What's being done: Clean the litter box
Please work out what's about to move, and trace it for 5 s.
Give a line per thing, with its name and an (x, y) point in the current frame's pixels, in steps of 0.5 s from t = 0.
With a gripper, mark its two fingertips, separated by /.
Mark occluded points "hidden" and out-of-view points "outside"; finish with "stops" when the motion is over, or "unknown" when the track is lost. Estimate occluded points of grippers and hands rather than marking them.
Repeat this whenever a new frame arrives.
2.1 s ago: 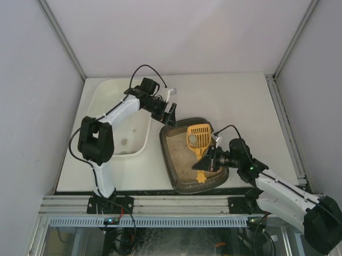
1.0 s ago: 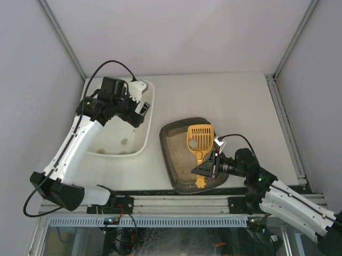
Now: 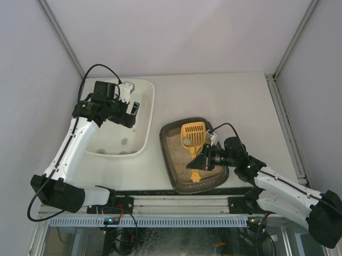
orange slotted litter scoop: (194, 144) (179, 133) (150, 120) (136, 118) (135, 124) (140, 122) (166, 120) (203, 131) (222, 143) (225, 147) (218, 147)
large grey litter clump: (186, 141) (172, 131) (145, 119) hidden hidden (130, 149) (130, 149) (130, 149) (130, 149) hidden hidden
robot's left gripper: (117, 115)/(134, 122) (110, 115)/(127, 119) (85, 116)/(101, 112) (84, 123)/(99, 117) (82, 124)/(98, 117) (82, 124)/(97, 117) (98, 98)/(114, 101) (148, 103)/(158, 115) (175, 117)/(181, 132) (177, 124)/(181, 137) (173, 125)/(179, 134)
robot's right gripper: (187, 166)/(188, 166) (186, 159)/(186, 159) (149, 135)/(150, 135) (136, 136)/(137, 135) (150, 138)/(151, 137) (151, 134)/(152, 133) (185, 121)/(186, 121) (203, 151)/(204, 151) (216, 165)/(217, 165) (216, 169)/(217, 169) (212, 172)/(213, 172)

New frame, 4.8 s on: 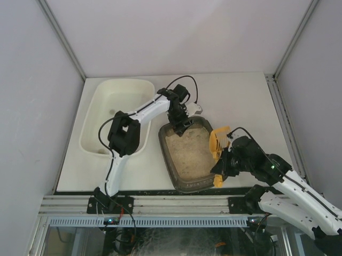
orange slotted litter scoop: (219, 149) (215, 144) (208, 145) (199, 150) (190, 151) (185, 152) (191, 148) (199, 151) (199, 151) (193, 147) (191, 144)
dark litter tray with sand: (192, 155) (193, 149) (198, 151) (202, 155) stops
robot's left gripper: (176, 125)/(181, 135) (166, 127)/(176, 134) (163, 137)/(176, 144) (172, 131)/(185, 137) (160, 116)/(173, 118) (162, 117)/(174, 119) stops
robot's right gripper: (212, 171)/(213, 172) (211, 165)/(212, 165) (199, 160)/(200, 160) (199, 165)/(200, 165) (185, 167)/(186, 167) (174, 162)/(174, 163) (178, 157)/(178, 157) (189, 166)/(190, 167) (191, 167)/(192, 168) (185, 159)/(186, 160) (181, 155)/(181, 155)

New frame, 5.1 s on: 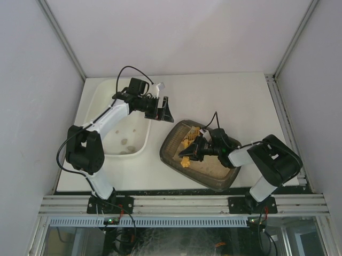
orange slotted litter scoop: (190, 142) (193, 145) (198, 148) (202, 149) (205, 149) (205, 151) (208, 148) (207, 149) (202, 152) (204, 148) (204, 146)
small grey litter clump: hidden hidden (192, 143) (195, 144) (197, 143) (198, 145) (202, 144) (201, 146) (195, 148) (196, 144) (197, 141)
robot's left gripper: (162, 119)/(173, 121) (162, 120)/(174, 121) (164, 121)/(175, 123) (164, 123)/(175, 124) (161, 126)/(172, 129) (154, 131)/(165, 137) (151, 130)/(162, 137) (151, 130)/(162, 137) (151, 130)/(161, 137) (149, 132)/(158, 138) (132, 119)/(141, 121)
robot's right gripper: (179, 154)/(179, 155) (184, 158)/(185, 159) (191, 165)/(191, 165) (196, 169)/(197, 169) (199, 171)/(199, 171) (197, 175)/(197, 175) (200, 169)/(201, 169) (198, 172)/(199, 172) (198, 170)/(199, 170) (198, 170)/(198, 170) (196, 167)/(197, 167)

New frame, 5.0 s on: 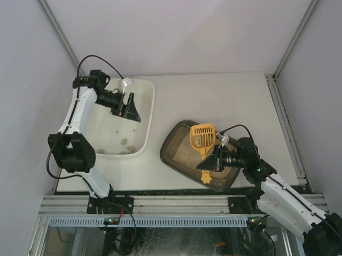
orange slotted litter scoop: (204, 146) (189, 140) (151, 117) (133, 125) (133, 138) (138, 138) (178, 147) (218, 156) (233, 157) (235, 158) (227, 159)
dark litter tray with sand: (202, 155) (202, 155) (202, 155) (202, 155) (202, 155) (202, 155) (202, 155) (202, 155) (205, 154) (210, 153) (212, 154)
small grey litter clump: (197, 141) (181, 137) (144, 115) (129, 122) hidden hidden hidden hidden hidden hidden hidden
robot's left gripper: (132, 118)/(141, 120) (108, 105)/(124, 107) (83, 109)/(99, 105) (76, 112)/(93, 107) (73, 113)/(91, 108) (79, 104)/(95, 100) (149, 91)/(160, 95) (190, 108)/(195, 121) (199, 124)/(200, 134) (198, 129)/(198, 131) (192, 132)/(193, 137)
robot's right gripper: (196, 167)/(197, 168) (187, 167)/(188, 167) (142, 136)/(143, 136) (142, 148)/(143, 148) (150, 151)/(151, 150) (155, 142)/(155, 141) (199, 156)/(201, 155) (215, 182)/(216, 182) (219, 177)/(220, 177) (221, 177)/(222, 177) (218, 180)/(218, 181)

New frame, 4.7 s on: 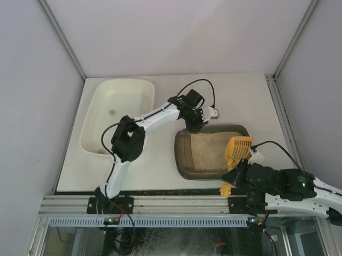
orange slotted litter scoop: (236, 158) (219, 161) (207, 155) (200, 148) (199, 148) (198, 146) (197, 145) (196, 146) (195, 150) (197, 140) (198, 134)
robot's left gripper: (197, 130)/(198, 133) (187, 132)/(192, 145) (173, 110)/(181, 123) (178, 126)/(180, 135) (178, 135)/(175, 142) (187, 138)/(183, 146) (188, 142)/(188, 142) (188, 143)/(188, 143) (186, 147)/(186, 147) (187, 139)/(187, 139) (187, 133)/(187, 133)
robot's right gripper: (222, 178)/(223, 178) (209, 185)/(210, 185) (207, 176)/(208, 175) (206, 174)/(207, 174) (207, 173)/(208, 172) (203, 171)/(203, 171) (200, 170)/(201, 169) (201, 164)/(205, 161) (187, 165)/(200, 164) (198, 161)/(211, 161) (205, 157)/(217, 158)

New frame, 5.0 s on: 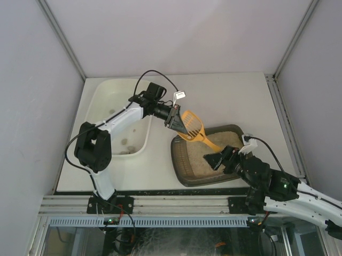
orange slotted litter scoop: (198, 133) (199, 135) (199, 136) (200, 136) (213, 139) (217, 159) (215, 162) (209, 159) (205, 153) (203, 151) (199, 145)
robot's left gripper: (187, 133)/(187, 133) (188, 134)/(188, 134) (189, 136)/(189, 136) (188, 135)/(190, 137) (178, 129)/(186, 134) (165, 133)/(179, 130) (169, 129)/(182, 126) (172, 132)/(184, 130) (171, 136)/(183, 136) (169, 142)/(182, 140) (172, 138)/(184, 134)
robot's right gripper: (205, 156)/(217, 157) (209, 152)/(217, 152) (208, 149)/(214, 149) (207, 149)/(208, 149) (225, 150)/(227, 150) (224, 164)/(227, 165) (221, 165)/(223, 166) (215, 159)/(216, 161) (212, 154)/(214, 155) (207, 151)/(208, 152) (201, 144)/(203, 145)

